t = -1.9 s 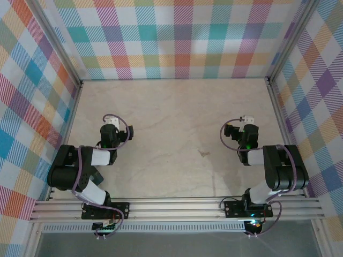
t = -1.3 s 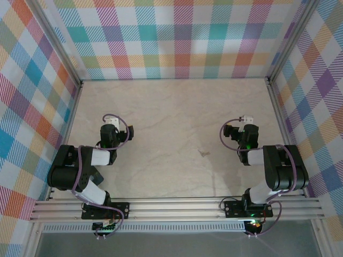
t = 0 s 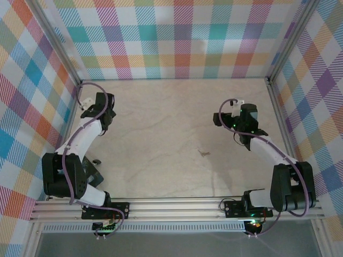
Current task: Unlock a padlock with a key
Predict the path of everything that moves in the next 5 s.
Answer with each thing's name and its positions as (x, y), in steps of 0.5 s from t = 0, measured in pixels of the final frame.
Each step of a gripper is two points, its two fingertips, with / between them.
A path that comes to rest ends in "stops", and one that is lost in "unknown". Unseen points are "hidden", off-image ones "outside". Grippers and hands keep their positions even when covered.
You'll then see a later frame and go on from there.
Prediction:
blue Starry Night tin box: (86, 176) (86, 175) (92, 172) (115, 157) (138, 143) (154, 132) stops
small dark padlock: (96, 162) (97, 161) (104, 157) (128, 147) (153, 137) (170, 130) hidden (170, 139) (170, 139) (170, 139) hidden
robot's left gripper: (86, 123)/(102, 112) (68, 162)/(81, 146) (82, 160)/(95, 146) (127, 130)/(144, 124) (149, 126)/(166, 123) (130, 130)/(144, 122) (144, 122)/(154, 114) (130, 124)/(143, 115) (132, 135)/(148, 129) (140, 137)/(157, 134) (154, 144)/(171, 144)
robot's right gripper: (217, 113)/(234, 112) (208, 122)/(225, 119) (209, 124)/(226, 121) (206, 128)/(222, 127) (199, 129)/(213, 129) (164, 135)/(174, 134) (153, 139)/(163, 138) (184, 135)/(193, 136) (200, 145)/(207, 146) (202, 150)/(206, 150) (201, 150)/(206, 150)

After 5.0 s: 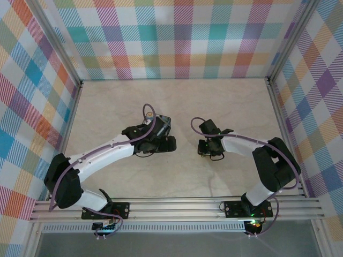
robot's right gripper: (201, 150)/(206, 150) (201, 151)/(208, 152) (202, 156)/(209, 158) (203, 156)/(209, 158) (203, 156)/(210, 157) (203, 155)/(209, 157) (196, 141)/(203, 142) (197, 141)/(203, 143) (199, 148)/(206, 149) stops

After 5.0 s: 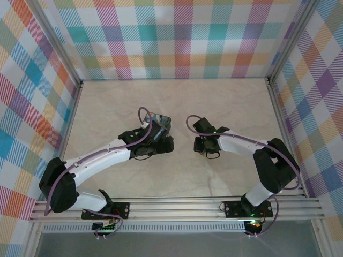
small silver keys on a ring: (201, 151) hidden hidden (198, 154) (190, 151) (183, 144) (178, 137) (172, 136) (170, 137) (169, 135) (171, 132)
robot's left gripper: (151, 145)/(169, 144) (151, 145)/(169, 144) (150, 144)/(168, 143) (151, 145)/(169, 144) (161, 147)/(172, 143) (161, 149)/(168, 137) (168, 151)/(172, 136) (172, 144)/(174, 132) (171, 142)/(171, 132) (171, 138)/(171, 129) (169, 139)/(169, 130)
robot's right gripper: (198, 146)/(205, 146) (197, 150)/(204, 150) (199, 149)/(201, 149) (197, 147)/(197, 147) (184, 145)/(185, 145) (183, 138)/(183, 138) (177, 129)/(177, 129) (172, 127)/(172, 127) (171, 128)/(172, 128) (170, 127)/(170, 127) (172, 123)/(172, 123)

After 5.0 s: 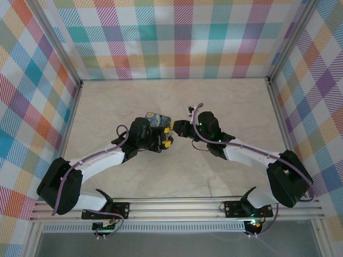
small silver keys on a ring: (171, 132) (168, 134) (168, 134) (168, 135) (168, 135) (169, 134) (168, 134) (168, 132) (172, 136) (175, 140) (179, 143)
robot's left gripper: (169, 139)/(169, 130) (169, 137)/(168, 129) (166, 134)/(166, 131) (166, 132)/(166, 132) (162, 118)/(162, 117) (169, 117)/(169, 117) (171, 118)/(171, 118) (172, 117)/(172, 117) (173, 116)/(173, 116) (170, 119)/(174, 117) (172, 127)/(175, 126)
robot's right gripper: (171, 123)/(171, 123) (167, 124)/(167, 124) (166, 124)/(166, 124) (167, 124)/(167, 124) (171, 129)/(176, 130) (172, 130)/(175, 130) (169, 128)/(172, 128) (170, 124)/(173, 124) (169, 123)/(170, 123) (173, 130)/(174, 130) (178, 143)/(178, 143)

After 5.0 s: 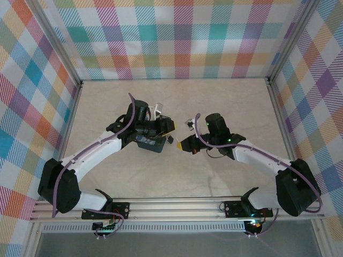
small silver keys on a ring: (179, 143) (178, 144) (178, 144) (178, 143) (178, 143) (178, 143) (178, 139) (178, 138) stops
robot's left gripper: (172, 128)/(176, 126) (175, 134)/(177, 134) (176, 136)/(178, 136) (176, 137)/(178, 137) (176, 137)/(178, 137) (178, 136)/(178, 136) (178, 133)/(178, 133) (177, 130)/(177, 130) stops
robot's right gripper: (178, 144)/(178, 144) (177, 146)/(177, 146) (177, 145)/(177, 145) (176, 141)/(176, 141) (176, 142)/(176, 142) (176, 142)/(176, 141) (178, 134)/(181, 134) (179, 135)/(181, 135) (178, 133)/(179, 133) stops

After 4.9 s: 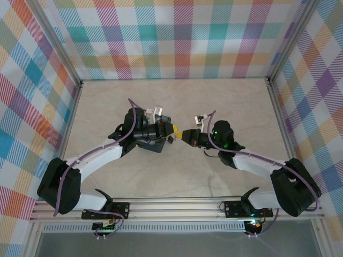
blue Starry Night tin box: (153, 132) (153, 132) (153, 132) (153, 131) (152, 129) (148, 127) (146, 126) stops
small silver keys on a ring: (175, 135) (184, 136) (195, 137) (204, 135) (205, 136) (205, 136) (204, 136) (204, 136) (204, 136) (204, 136) (199, 139)
robot's left gripper: (177, 128)/(177, 128) (167, 132)/(176, 129) (165, 150)/(176, 144) (165, 145)/(176, 137) (158, 143)/(169, 135) (143, 141)/(155, 134) (158, 142)/(170, 135) (156, 141)/(166, 134) (154, 139)/(163, 133) (153, 137)/(161, 133) (155, 136)/(159, 134)
robot's right gripper: (177, 134)/(177, 134) (183, 138)/(183, 138) (197, 136)/(197, 136) (206, 134)/(206, 134) (207, 135)/(208, 135) (206, 135)/(206, 135) (206, 136)/(206, 136) (206, 136)/(206, 136) (206, 136)/(206, 136) (206, 136)/(206, 136) (203, 138)/(204, 138)

